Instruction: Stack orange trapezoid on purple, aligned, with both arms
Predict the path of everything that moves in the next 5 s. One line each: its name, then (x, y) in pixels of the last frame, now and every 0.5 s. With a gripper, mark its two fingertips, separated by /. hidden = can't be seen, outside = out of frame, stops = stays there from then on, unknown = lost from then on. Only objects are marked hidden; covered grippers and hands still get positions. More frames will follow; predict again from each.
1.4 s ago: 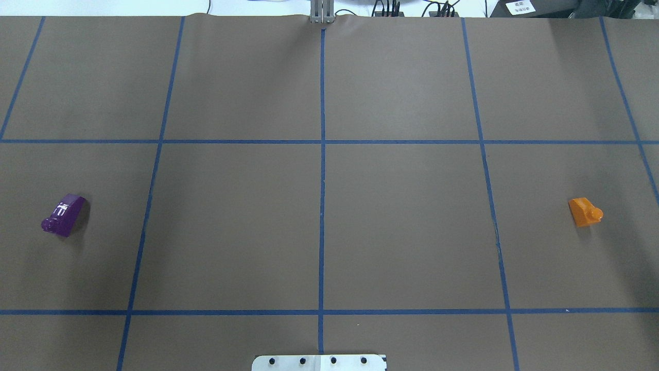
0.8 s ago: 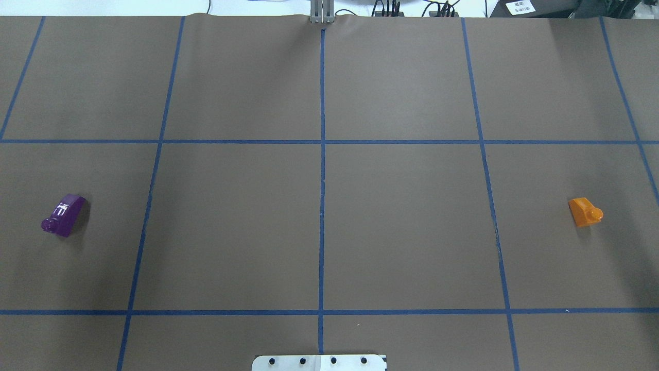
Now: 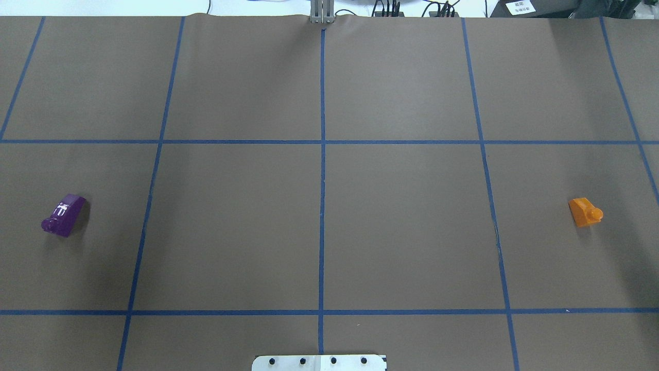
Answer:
purple trapezoid block: (64, 215) (64, 215) (64, 215) (65, 215) (70, 215) (143, 207) (248, 212) (321, 207) (330, 205) (329, 195) (326, 194)
robot's left gripper: outside outside/(33, 206) (26, 215)/(61, 221) (35, 222)/(69, 231) (54, 227)/(67, 230) (117, 212)/(132, 214) (248, 225)/(263, 226) (315, 221)/(330, 221) (326, 220)/(341, 220) (323, 209)/(337, 209) (319, 206)/(333, 206)

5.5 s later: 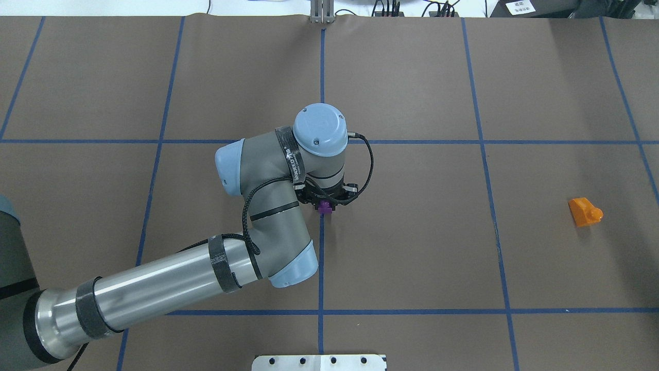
orange trapezoid block: (585, 212) (585, 212) (585, 212) (585, 212) (585, 212) (585, 212) (585, 212) (585, 204) (547, 184) (443, 182) (368, 190)
robot's left gripper: (318, 206)/(332, 207) (311, 205)/(340, 205) (311, 196)/(352, 193) (295, 195)/(337, 191) (293, 195)/(336, 191) (293, 195)/(336, 191) (293, 195)/(336, 192) (289, 196)/(332, 193) (214, 213)/(257, 213) (159, 212)/(202, 218) (152, 213)/(195, 219)
robot's right gripper: outside outside (650, 188)/outside (608, 207)/(644, 204) (585, 219)/(619, 213) (575, 216)/(609, 210) (576, 217)/(595, 213) (582, 211)/(595, 209) (543, 186)/(557, 185) (434, 182)/(448, 184) (338, 198)/(353, 199)

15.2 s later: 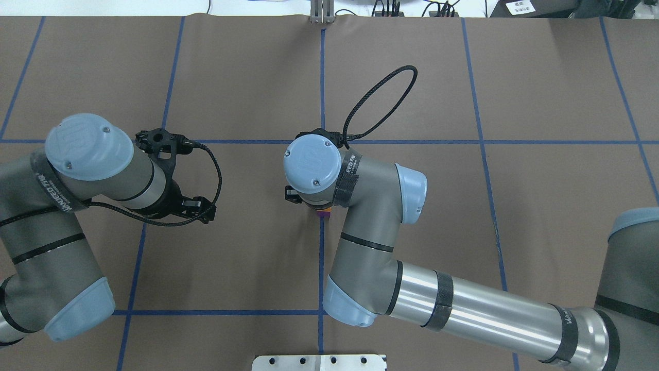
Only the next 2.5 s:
robot's left gripper: (164, 213)/(206, 219) (166, 212)/(208, 217) (151, 198)/(194, 203) (79, 167)/(122, 178) outside/(6, 161) outside
robot's right gripper: (314, 201)/(334, 201) (303, 197)/(342, 196) (358, 181)/(400, 183) (495, 165)/(537, 160) (634, 159)/outside outside

